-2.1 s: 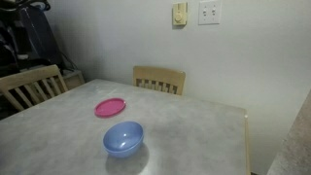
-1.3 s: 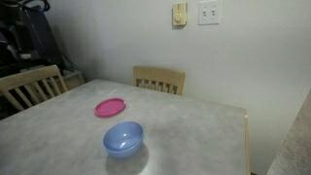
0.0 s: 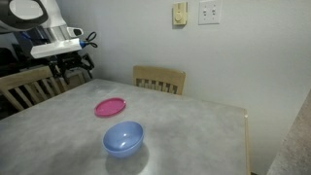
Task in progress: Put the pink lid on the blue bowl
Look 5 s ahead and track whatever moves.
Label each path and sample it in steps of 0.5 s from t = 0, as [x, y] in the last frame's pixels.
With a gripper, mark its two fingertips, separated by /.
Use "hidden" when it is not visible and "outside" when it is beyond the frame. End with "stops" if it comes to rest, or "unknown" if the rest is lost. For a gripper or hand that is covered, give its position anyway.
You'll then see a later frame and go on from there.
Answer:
gripper: [91, 77]/[70, 83] [92, 77]/[71, 83] [95, 82]/[76, 87] [99, 93]/[81, 97] [100, 104]/[83, 108] [99, 104]/[82, 107] [101, 108]/[84, 111] [105, 109]/[88, 112] [107, 106]/[93, 109] [109, 105]/[94, 107] [108, 100]/[94, 102]

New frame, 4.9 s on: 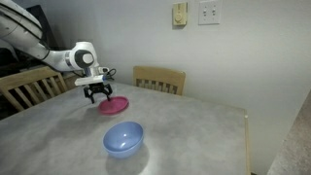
pink lid: [114, 105] [114, 105] [114, 105] [116, 105] [115, 104] [110, 104] [107, 98] [107, 92] [108, 88] [112, 93] [112, 111]
gripper: [108, 100]/[94, 103] [109, 102]/[95, 103] [108, 105]/[98, 105] [105, 104]/[102, 104] [104, 104]/[102, 104] [99, 100]/[98, 100] [97, 95]/[95, 96] [97, 91]/[96, 91] [97, 87]/[96, 88] [99, 90]/[98, 91] [97, 105]/[95, 106]

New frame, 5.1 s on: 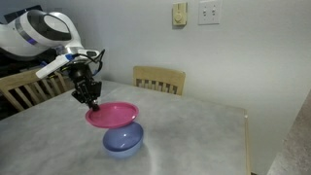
pink lid: [112, 115] [118, 122] [125, 128] [130, 133] [130, 132] [128, 129] [122, 133] [121, 137] [121, 140] [122, 138] [123, 136]
gripper: [97, 110]/[95, 110] [112, 122]/[110, 123] [114, 131]/[112, 132] [114, 132]/[112, 132] [114, 129]/[112, 130] [111, 124]/[110, 125] [106, 126]/[104, 127] [106, 130]/[104, 130] stops

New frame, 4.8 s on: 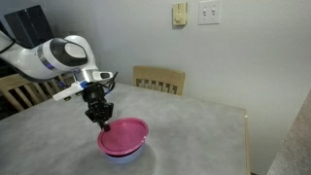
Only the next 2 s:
gripper: [107, 130]/[105, 131] [107, 131]/[105, 132] [109, 131]/[103, 132] [112, 122]/[98, 126] [101, 108]/[81, 110]

